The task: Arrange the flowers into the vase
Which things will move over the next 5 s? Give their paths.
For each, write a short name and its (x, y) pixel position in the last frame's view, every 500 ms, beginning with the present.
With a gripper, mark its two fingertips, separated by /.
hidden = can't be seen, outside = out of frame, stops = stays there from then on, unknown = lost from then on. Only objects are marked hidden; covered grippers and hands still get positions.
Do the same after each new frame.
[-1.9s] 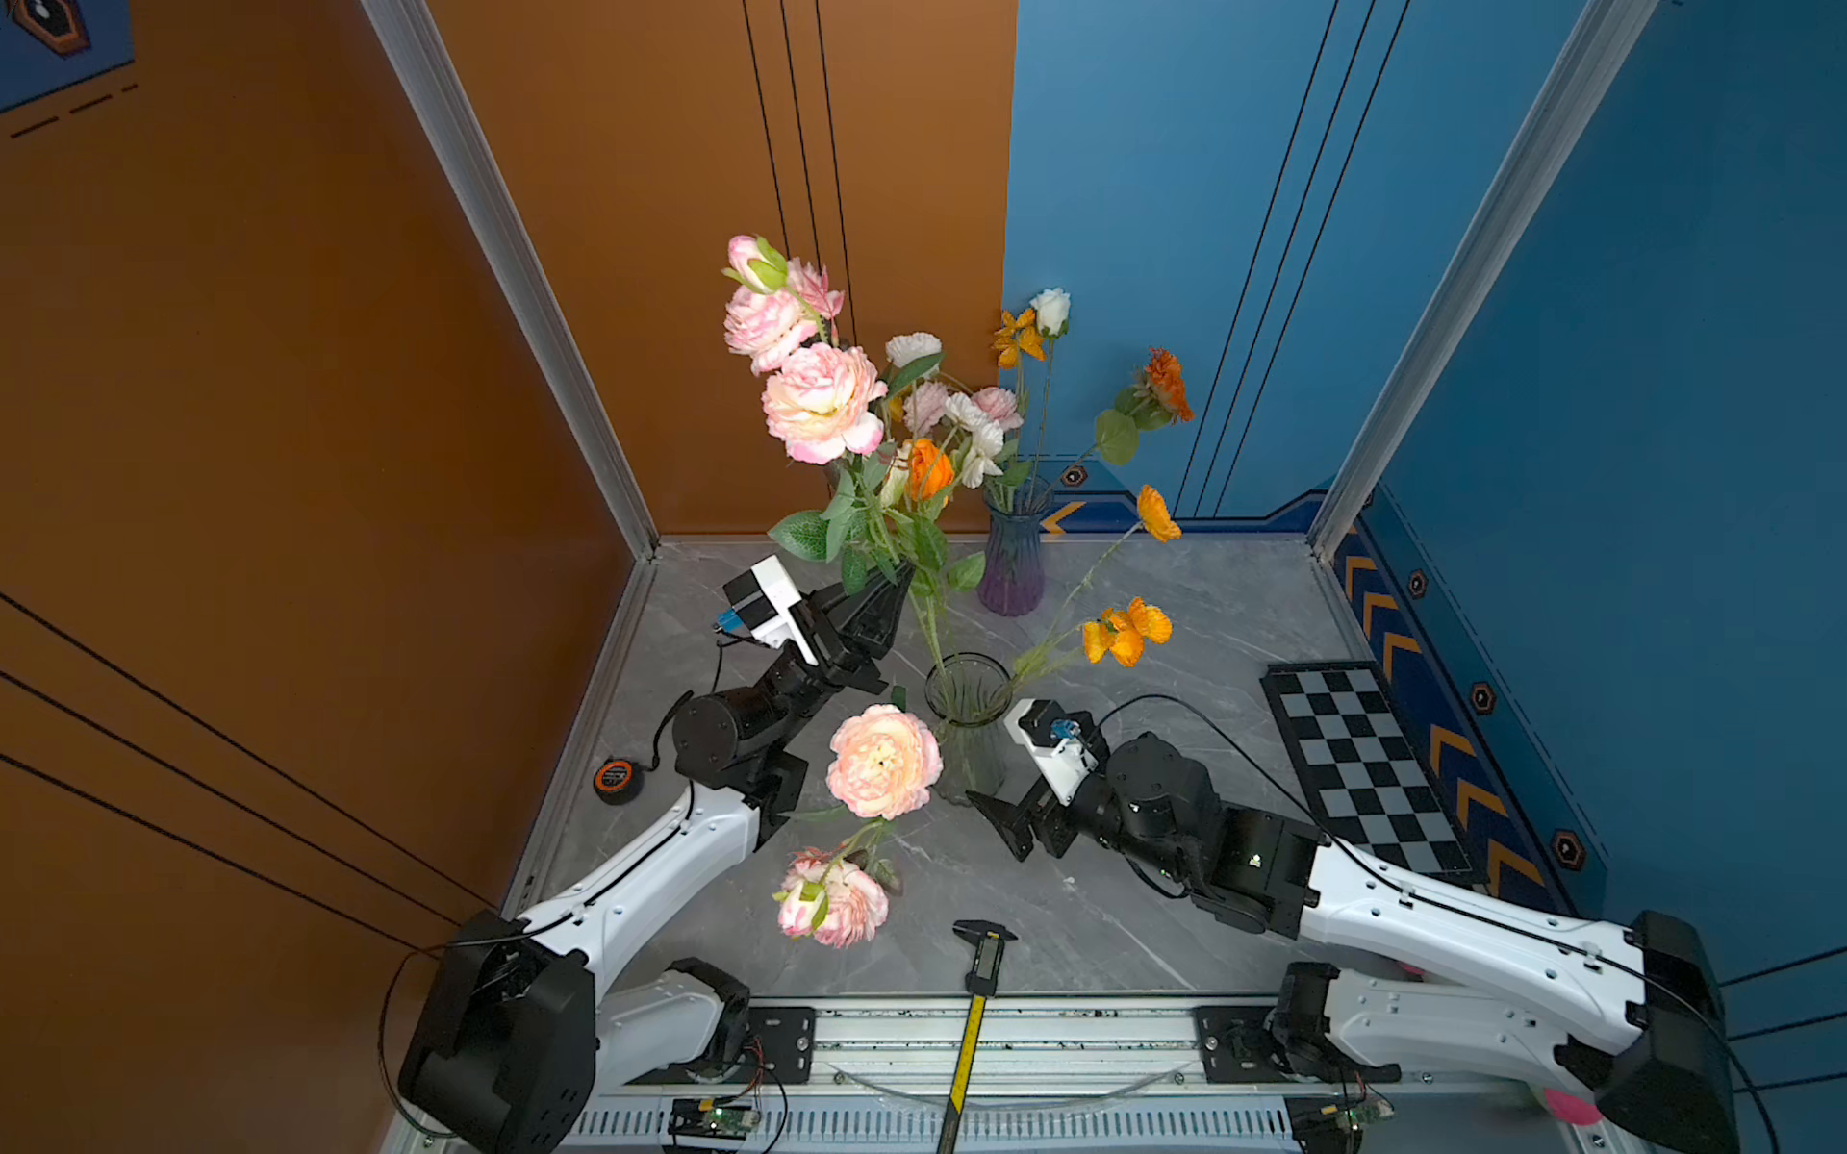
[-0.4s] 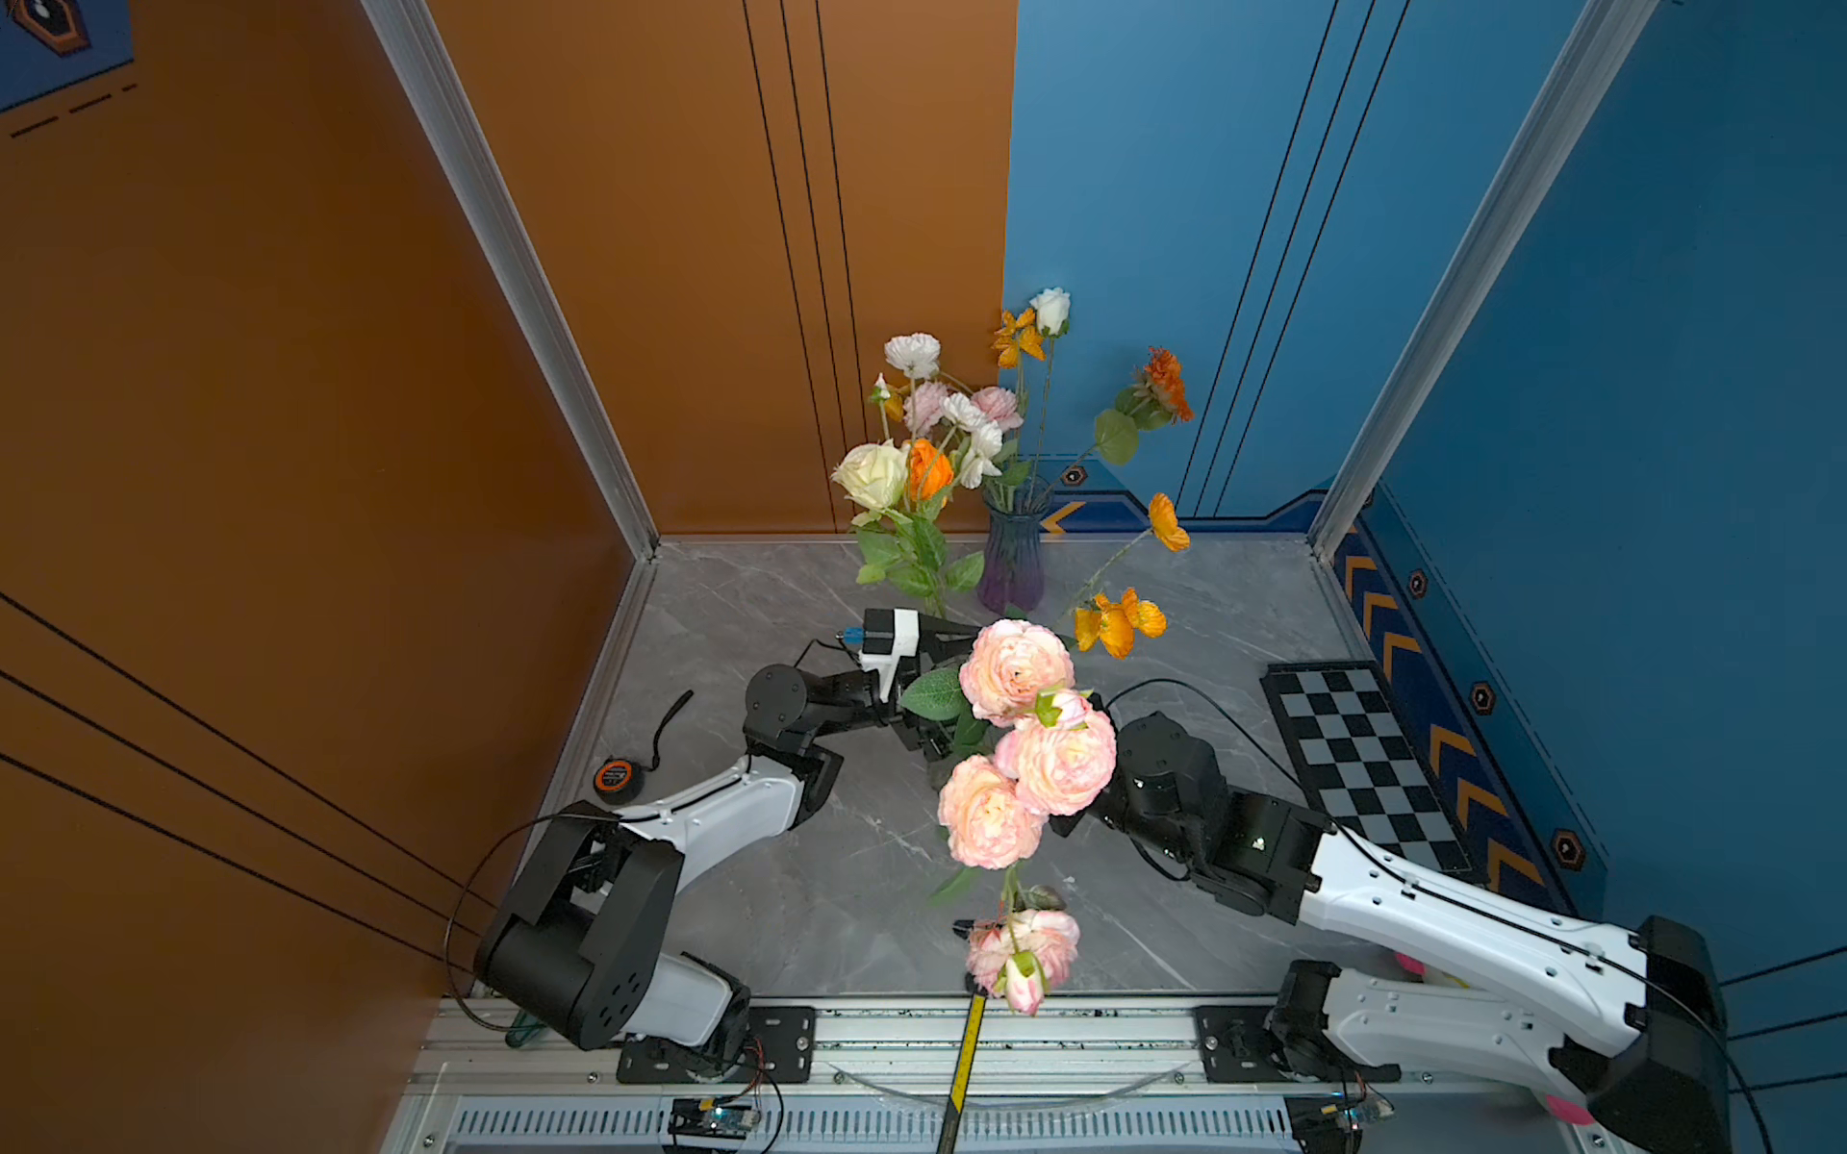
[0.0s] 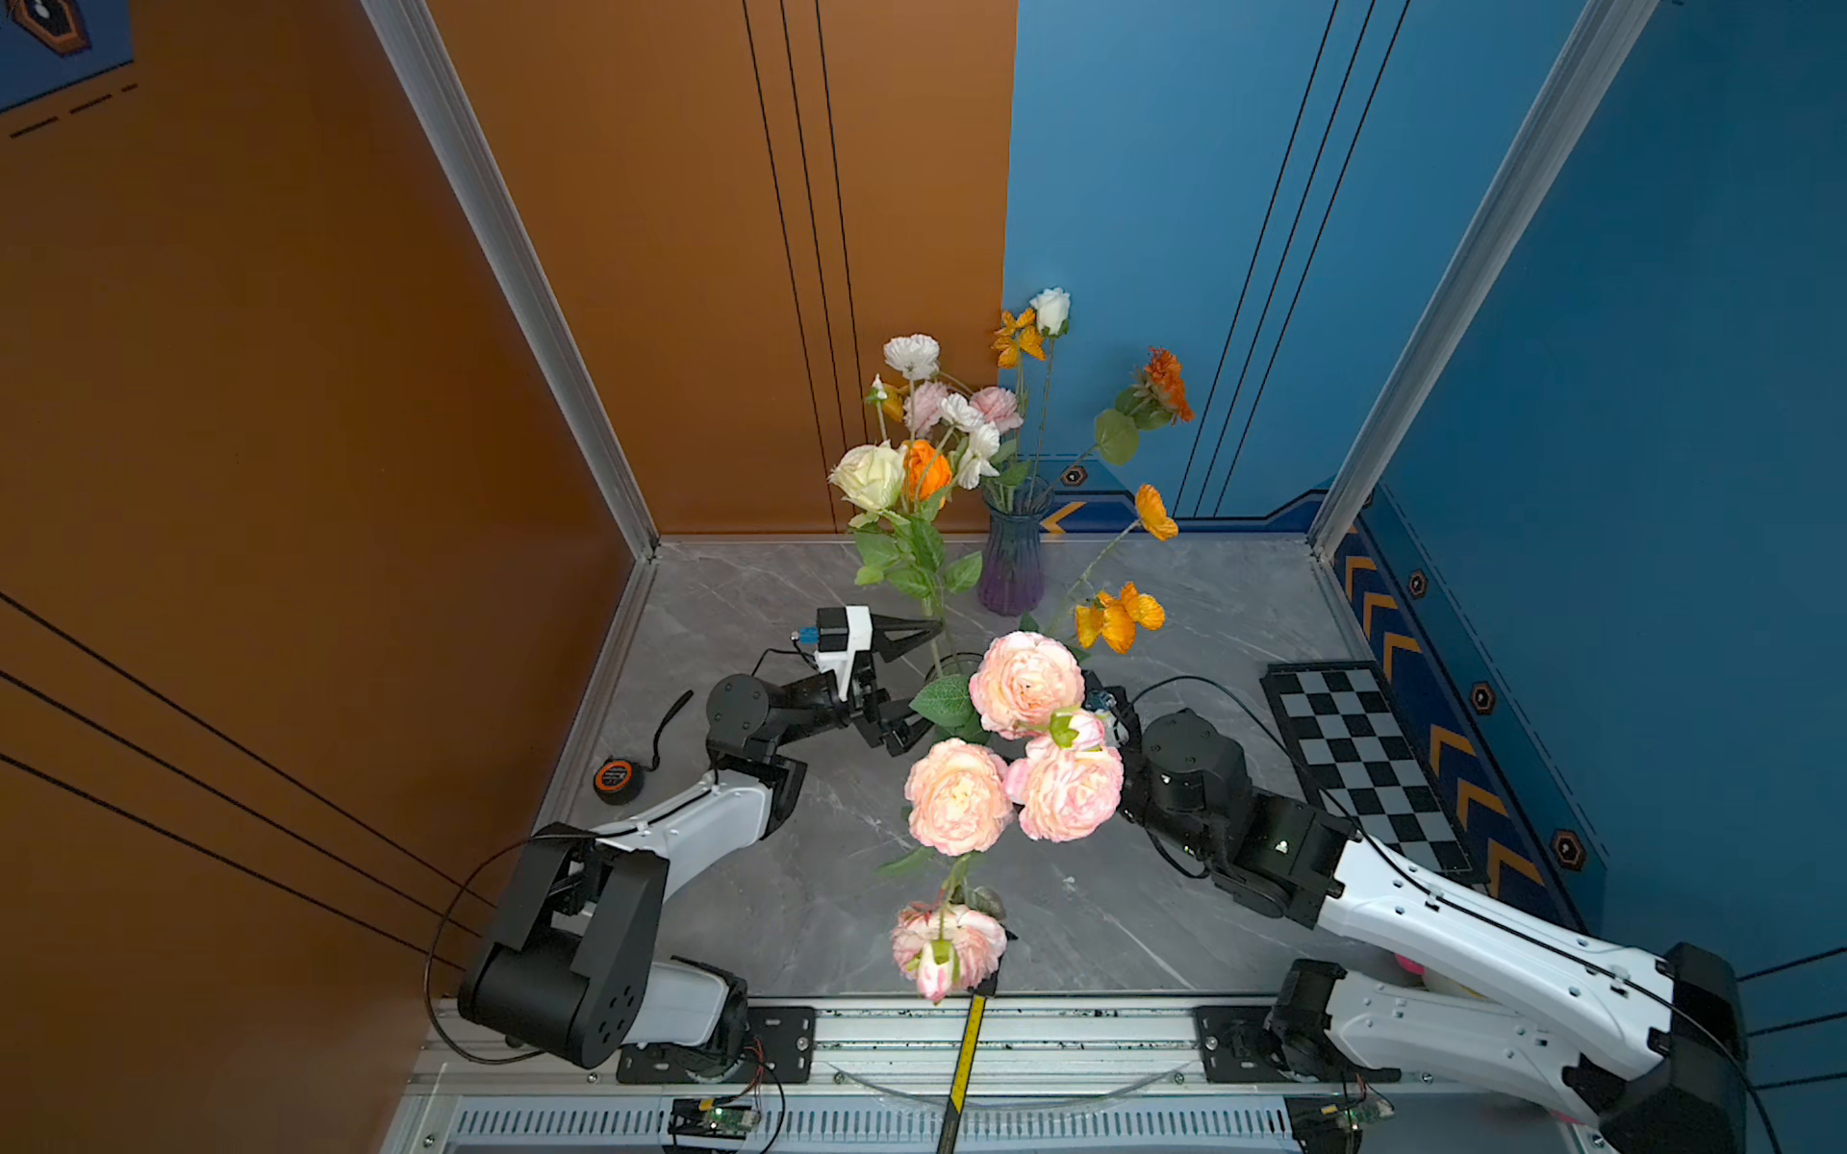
pink peony stem with large leaves: (1025, 736) (1010, 744) (1007, 750) (1007, 750) (1007, 750) (1007, 750) (1007, 750) (1009, 750) (1036, 738) (1055, 737) (1056, 714)
pink peony stem with bud: (952, 854) (851, 825) (846, 819) (846, 819) (846, 819) (846, 819) (846, 819) (847, 818) (885, 816) (916, 822) (910, 796)
robot's left gripper: (943, 629)/(960, 697) (936, 623)/(955, 691) (899, 618)/(932, 669) (782, 663)/(851, 673) (821, 714)/(870, 719) (814, 704)/(860, 708) (872, 730)/(930, 764) (927, 689)/(978, 738) (955, 664)/(1002, 716) (968, 674)/(1000, 712) (969, 669)/(1000, 706)
robot's right gripper: (996, 759)/(1056, 698) (1007, 758)/(1067, 697) (1044, 762)/(1108, 706) (1081, 793)/(1146, 746) (1015, 822)/(1071, 766) (961, 759)/(1022, 706) (1016, 769)/(1073, 715) (1009, 802)/(1058, 741) (994, 802)/(1038, 735) stops

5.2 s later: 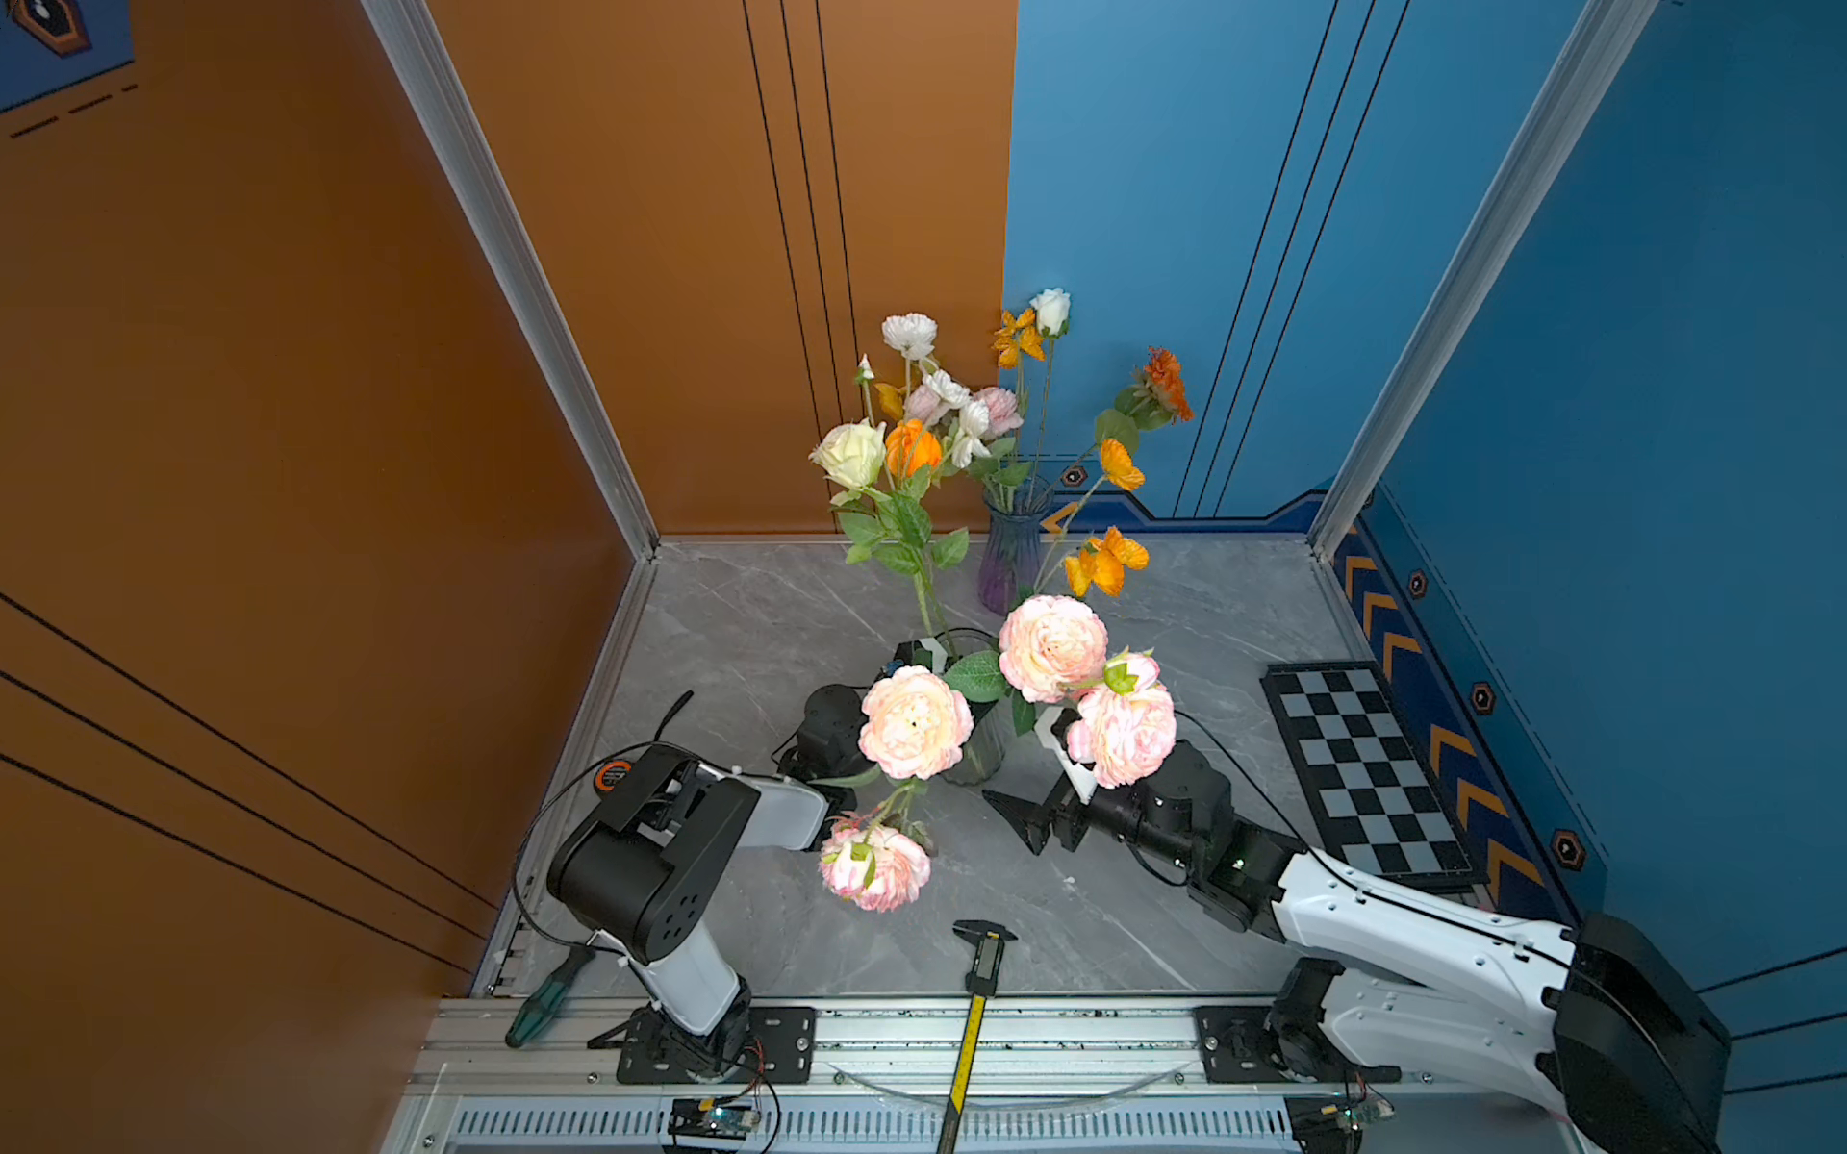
clear glass vase: (961, 710) (921, 675) (866, 632) (808, 591) (783, 563) (775, 558) (771, 559) (764, 560) (756, 554) (752, 544) (757, 538)
pink peony stem with large leaves: (1056, 695) (926, 710) (923, 698) (886, 571) (879, 460) (878, 442) (882, 448) (869, 469) (861, 457) (862, 432) (871, 413)
pink peony stem with bud: (903, 776) (782, 770) (759, 790) (955, 470) (912, 375) (898, 375) (895, 407) (881, 420) (862, 402) (852, 378) (855, 369)
cream rose stem: (892, 563) (820, 514) (721, 482) (661, 447) (632, 411) (647, 407) (656, 432) (656, 455) (634, 456) (622, 445) (644, 436)
white poppy stem: (926, 485) (814, 439) (592, 459) (476, 485) (481, 438) (532, 407) (559, 420) (553, 452) (527, 465) (515, 466) (546, 463)
orange poppy stem: (1065, 577) (1016, 514) (987, 459) (857, 427) (806, 391) (798, 395) (797, 418) (787, 436) (761, 425) (743, 406) (754, 399)
orange rose stem: (921, 554) (889, 537) (900, 551) (866, 531) (864, 501) (861, 495) (855, 498) (852, 501) (848, 494) (846, 484) (849, 479)
robot's left gripper: (964, 659)/(995, 695) (926, 610)/(961, 646) (873, 569)/(916, 608) (781, 531)/(835, 552) (742, 479)/(796, 487) (741, 502)/(792, 504) (744, 512)/(793, 514) (734, 534)/(783, 533) (717, 533)/(765, 523) (705, 509)/(754, 497) (715, 506)/(760, 493)
robot's right gripper: (985, 793)/(1030, 728) (989, 784)/(1037, 720) (975, 772)/(1023, 710) (968, 770)/(1014, 706) (973, 769)/(1019, 704) (974, 771)/(1020, 705) (971, 789)/(1014, 719) (962, 801)/(1004, 731) (955, 806)/(996, 737) (950, 813)/(991, 743) (947, 820)/(987, 748)

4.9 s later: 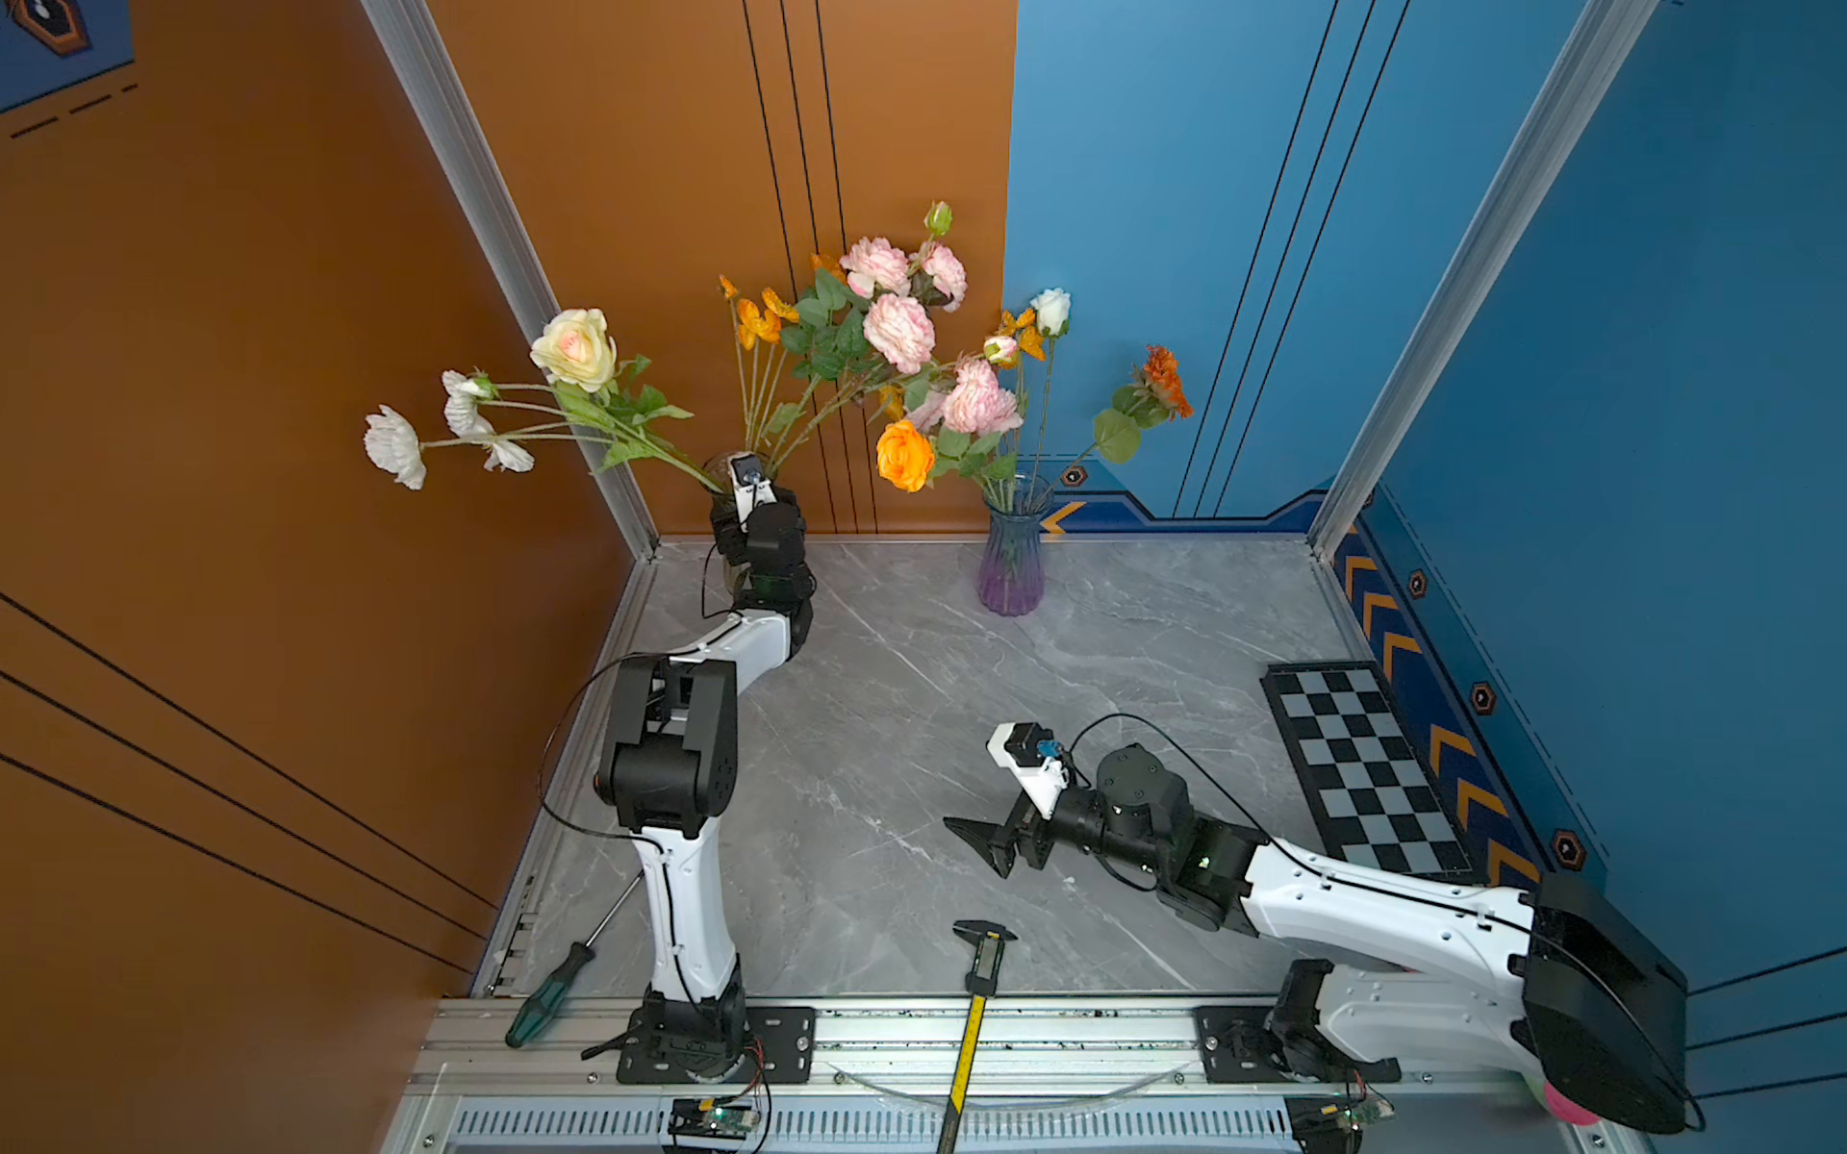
pink peony stem with large leaves: (874, 407) (861, 431) stops
pink peony stem with bud: (860, 361) (841, 390) (834, 403) stops
cream rose stem: (643, 424) (646, 467) (636, 495) (638, 491) (642, 477) stops
white poppy stem: (543, 453) (553, 491) (549, 528) (551, 523) (556, 495) stops
orange poppy stem: (756, 389) (748, 425) (739, 438) (742, 436) stops
robot's left gripper: (714, 497)/(761, 483) (714, 533)/(758, 518) (717, 538)/(759, 521) (723, 532)/(765, 516) (720, 533)/(780, 510) (721, 550)/(782, 528) (732, 576)/(795, 552) (735, 653)/(810, 633) (697, 700)/(780, 690) (701, 722)/(775, 717) (730, 703)/(800, 704)
robot's right gripper: (947, 820)/(986, 749) (943, 816)/(983, 745) (927, 813)/(967, 743) (924, 818)/(963, 748) (924, 816)/(964, 746) (924, 814)/(964, 744) (980, 775)/(1026, 711) (1067, 778)/(1122, 725) (1191, 751)/(1269, 752) (1232, 726)/(1306, 747) (1208, 718)/(1282, 727)

